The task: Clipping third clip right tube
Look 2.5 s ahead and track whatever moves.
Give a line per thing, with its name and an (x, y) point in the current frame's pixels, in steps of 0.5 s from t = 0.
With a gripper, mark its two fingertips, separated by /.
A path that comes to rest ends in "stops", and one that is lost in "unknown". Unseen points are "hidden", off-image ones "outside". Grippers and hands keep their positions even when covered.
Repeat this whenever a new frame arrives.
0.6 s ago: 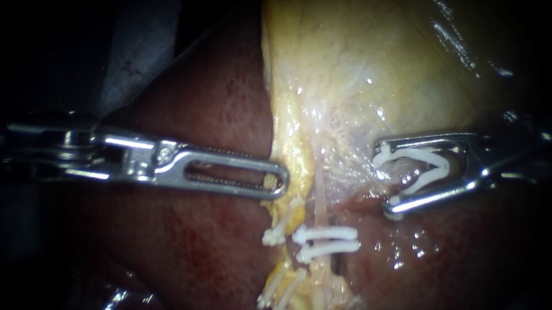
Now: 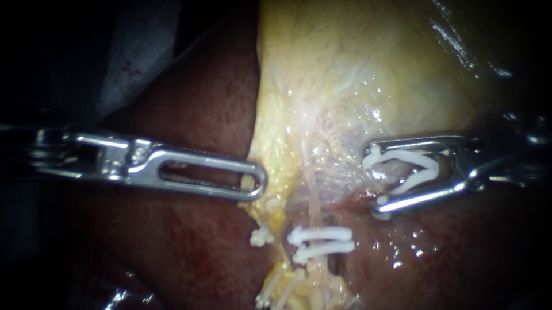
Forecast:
white surgical clip: (404, 172) (368, 190) (349, 204) (329, 206) (306, 201) (293, 201)
yellow gallbladder: (369, 93) (359, 91) (358, 91) (356, 90) (353, 88) (351, 87)
left gripper: (267, 181)/(263, 185) (234, 164)/(230, 169) (233, 166)/(230, 171) (232, 168)/(229, 173) stops
right gripper: (367, 149)/(375, 209) (333, 168)/(340, 224) (313, 185)/(321, 240) (293, 186)/(301, 238) (273, 182)/(279, 232) (260, 182)/(265, 231)

